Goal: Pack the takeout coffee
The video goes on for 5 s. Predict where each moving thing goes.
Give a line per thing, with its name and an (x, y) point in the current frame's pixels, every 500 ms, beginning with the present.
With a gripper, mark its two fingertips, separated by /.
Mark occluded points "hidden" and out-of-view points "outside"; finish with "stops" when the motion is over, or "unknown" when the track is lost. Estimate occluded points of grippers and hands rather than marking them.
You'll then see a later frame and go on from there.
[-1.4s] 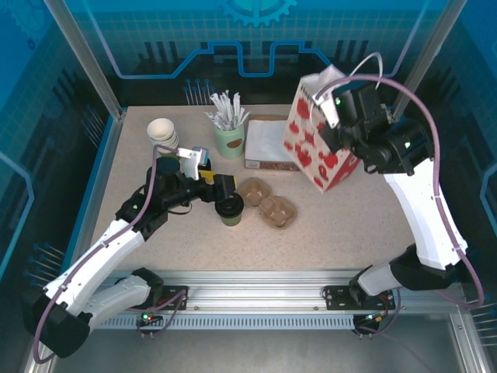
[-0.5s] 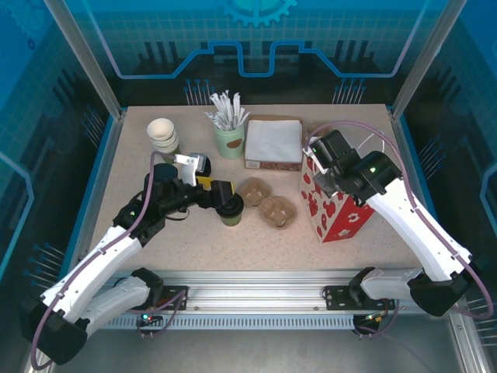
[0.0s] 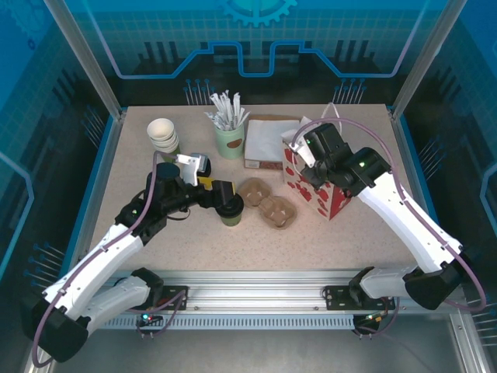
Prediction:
brown pulp cup carrier: (267, 203) (267, 203) (267, 203) (267, 203) (267, 203) (267, 203) (267, 203) (268, 202) (267, 198) (259, 183) (239, 160)
robot's left gripper: (214, 181)/(234, 185) (215, 181)/(235, 185) (215, 181)/(235, 185) (210, 181)/(231, 185) (190, 178)/(211, 177) (192, 182)/(213, 181) (194, 182)/(214, 182) (194, 182)/(214, 181) (194, 182)/(214, 181) (194, 180)/(214, 179) (182, 176)/(202, 174)
robot's right gripper: (314, 164)/(314, 164) (307, 163)/(307, 163) (305, 163)/(305, 163) (285, 178)/(298, 163) (254, 204)/(264, 191) (261, 205)/(270, 196) (262, 206)/(270, 197) (263, 206)/(271, 199) (264, 203)/(270, 198) (254, 184)/(259, 180) (237, 163)/(242, 159)

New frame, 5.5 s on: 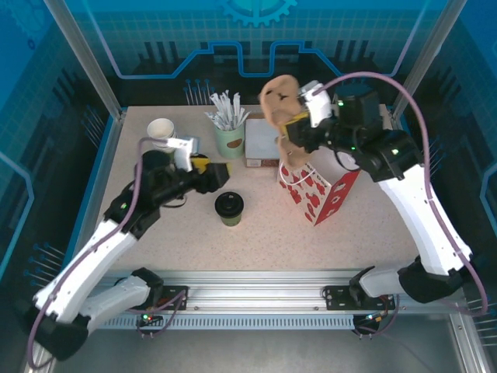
red and white patterned paper bag: (319, 174) (319, 174) (319, 174) (319, 174) (317, 175) (309, 179) stops
brown pulp cup carrier: (286, 122) (330, 121) (334, 124) (328, 125) (320, 130) (314, 133) (312, 143) (312, 152) (311, 159) (311, 162) (312, 165)
robot's left gripper: (210, 161)/(229, 165) (266, 121)/(285, 131) (295, 126)/(306, 134) (299, 131)/(302, 133) (294, 133)/(294, 133) (288, 138)/(288, 138) (285, 137)/(286, 137) (283, 137)/(285, 138) (280, 135)/(285, 138) (277, 133)/(284, 136) (276, 132)/(283, 135)
robot's right gripper: (287, 126)/(292, 122) (329, 124)/(335, 122) (333, 126)/(339, 124) (327, 128)/(332, 126) (319, 132)/(324, 130) (312, 136)/(316, 133) (310, 145)/(314, 142) (311, 153)/(316, 150) (308, 162)/(313, 160) (310, 165)/(314, 163) (308, 168)/(313, 165)

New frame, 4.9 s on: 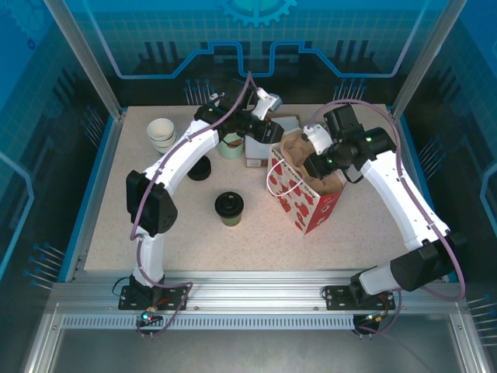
brown pulp cup carrier: (311, 164) (313, 167) (313, 170) (313, 174) hidden hidden hidden hidden hidden hidden hidden
robot's left gripper: (276, 132)/(283, 135) (276, 132)/(283, 136) (276, 132)/(284, 136) (269, 118)/(282, 123) (244, 113)/(259, 118) (234, 126)/(249, 131) (231, 134)/(246, 139) (230, 140)/(245, 145) (227, 148)/(242, 152) (207, 161)/(225, 162) (167, 185)/(186, 174)
robot's right gripper: (309, 168)/(313, 165) (310, 170)/(314, 167) (307, 175)/(311, 172) (305, 178)/(309, 175) (298, 187)/(303, 184) (289, 196)/(296, 191) (286, 200)/(297, 193) (285, 189)/(301, 178) (284, 163)/(302, 150) (262, 155)/(279, 137) (215, 198)/(227, 175)

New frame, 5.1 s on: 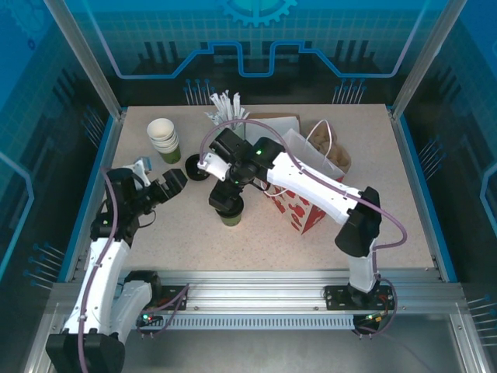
green coffee cup with black lid: (230, 209) (230, 209) (230, 209) (230, 209) (231, 208) (231, 208) (227, 203) (221, 196) (233, 185) (273, 167) (313, 150)
robot's left gripper: (166, 186)/(184, 175) (160, 192)/(179, 179) (161, 191)/(180, 179) (162, 191)/(180, 179) (162, 191)/(181, 180) (164, 191)/(181, 180) (164, 191)/(182, 180) (164, 189)/(181, 177) (157, 173)/(173, 161) (197, 151)/(217, 148) (258, 137)/(277, 147)
robot's right gripper: (216, 202)/(229, 179) (222, 208)/(235, 185) (224, 211)/(236, 189) (224, 213)/(235, 192) (225, 212)/(235, 193) (226, 211)/(235, 193) (227, 210)/(235, 194) (226, 208)/(234, 192) (217, 180)/(226, 163) (273, 143)/(287, 127) (318, 155)/(335, 142)

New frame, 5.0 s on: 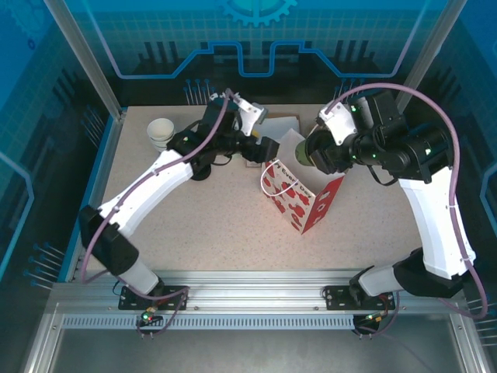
green coffee cup with black lid: (313, 150) (312, 156) (310, 162) (308, 169) (306, 175) (306, 180) (307, 187) (307, 191) stops
robot's left gripper: (258, 137)/(277, 147) (275, 139)/(285, 146) (281, 142)/(282, 143) (280, 145)/(281, 145) (275, 144)/(275, 144) stops
robot's right gripper: (318, 155)/(335, 142) (316, 160)/(333, 148) (311, 163)/(327, 151) (306, 173)/(321, 161) (302, 179)/(316, 167) (299, 183)/(313, 172) (299, 188)/(312, 177) (298, 193)/(311, 183) (298, 197)/(310, 186) stops

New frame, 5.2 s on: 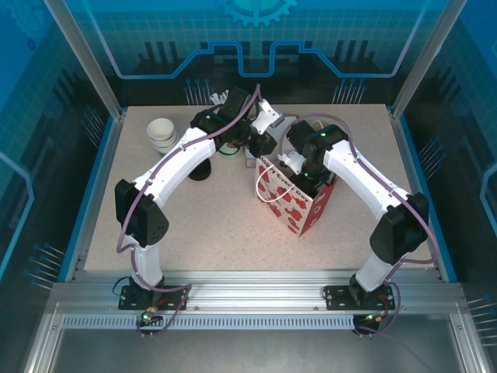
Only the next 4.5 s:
robot's right gripper: (297, 197)/(309, 187) (297, 197)/(309, 187) (296, 198)/(308, 188) (296, 200)/(308, 190) (296, 201)/(308, 191) (295, 202)/(307, 192) (295, 202)/(307, 193) (295, 202)/(307, 192) (294, 200)/(311, 185) (293, 190)/(312, 175)

